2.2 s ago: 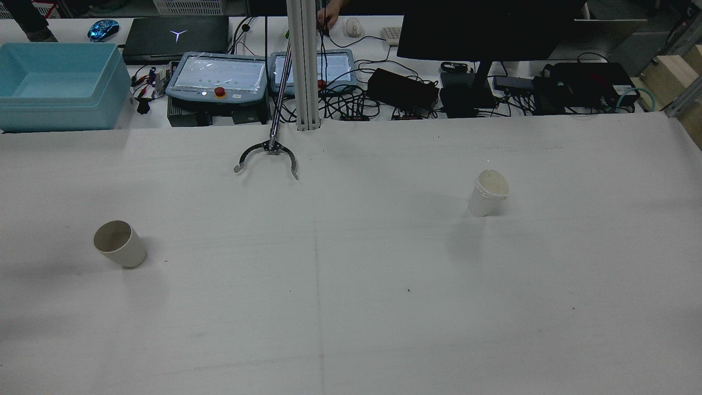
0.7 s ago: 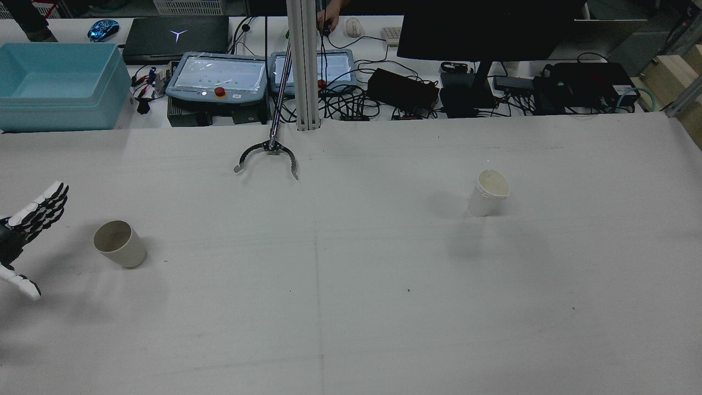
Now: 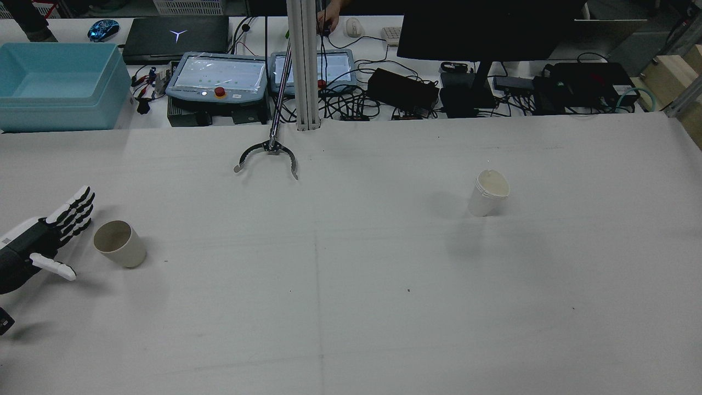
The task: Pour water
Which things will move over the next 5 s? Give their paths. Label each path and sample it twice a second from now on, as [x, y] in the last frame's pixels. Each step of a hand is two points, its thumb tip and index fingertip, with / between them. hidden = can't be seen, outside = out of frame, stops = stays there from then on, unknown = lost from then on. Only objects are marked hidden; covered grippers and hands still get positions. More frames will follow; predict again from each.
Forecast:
white paper cup: [120, 244] [120, 244] [120, 244] [120, 244] [120, 244] [120, 244] [119, 244] [117, 245] [115, 245] [116, 234] [113, 223]
left robot hand: [75, 276]/[88, 187] [83, 278]/[94, 184] [91, 279]/[101, 182] [99, 280]/[109, 181] [107, 279]/[118, 184] [115, 278]/[127, 187] [121, 278]/[135, 190] [124, 278]/[137, 193] [128, 276]/[139, 197] [136, 255]/[147, 206] [133, 244]/[148, 187]

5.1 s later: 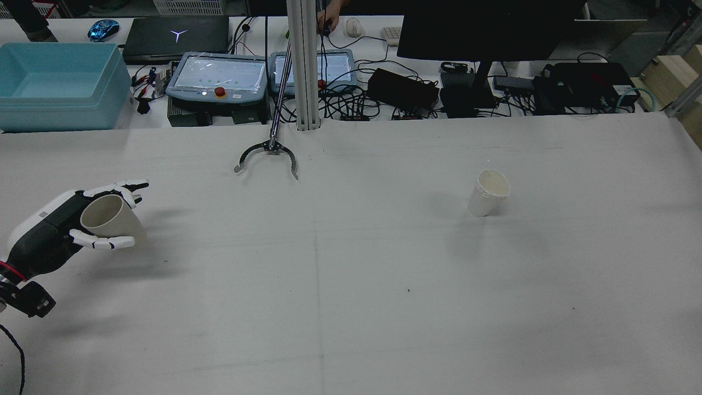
white paper cup: [112, 221] [100, 222] [94, 227] [93, 229] [92, 230] [90, 230] [90, 230] [89, 230] [88, 230] [86, 231] [100, 223]
white paper cup: [488, 192] [488, 192] [488, 192] [488, 192] [488, 192] [488, 192] [487, 193] [487, 194] [487, 194] [488, 190] [503, 170]
left robot hand: [133, 241]/[148, 183] [120, 242]/[137, 184] [114, 244]/[130, 186] [113, 246]/[129, 189] [112, 247]/[129, 191] [111, 248]/[128, 193] [111, 248]/[127, 193] [110, 248]/[126, 194] [108, 248]/[125, 194] [106, 249]/[124, 194] [120, 240]/[138, 186]
right robot hand: outside [569, 153]/[566, 101] [526, 185]/[529, 134] [501, 193]/[506, 144] [490, 199]/[495, 151] [482, 205]/[486, 157] [474, 212]/[476, 163] [472, 210]/[471, 169] [473, 205]/[467, 175] [473, 201]/[466, 173] [485, 181]/[480, 150]

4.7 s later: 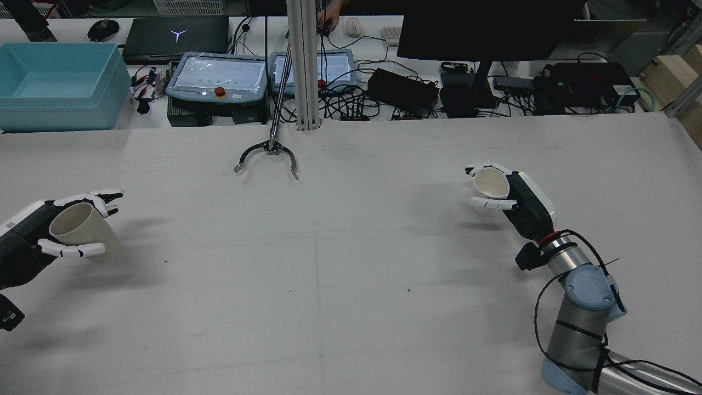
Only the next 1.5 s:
white paper cup: [84, 232] [118, 214] [189, 197] [283, 228]
white paper cup: [488, 188] [517, 153] [530, 128] [534, 123]
left robot hand: [104, 249]/[123, 193] [139, 231]/[156, 179] [209, 213]/[225, 165] [303, 246]/[317, 198]
right robot hand: [472, 200]/[466, 170] [497, 163]/[492, 131] [508, 136]/[501, 112] [512, 124]/[499, 108]

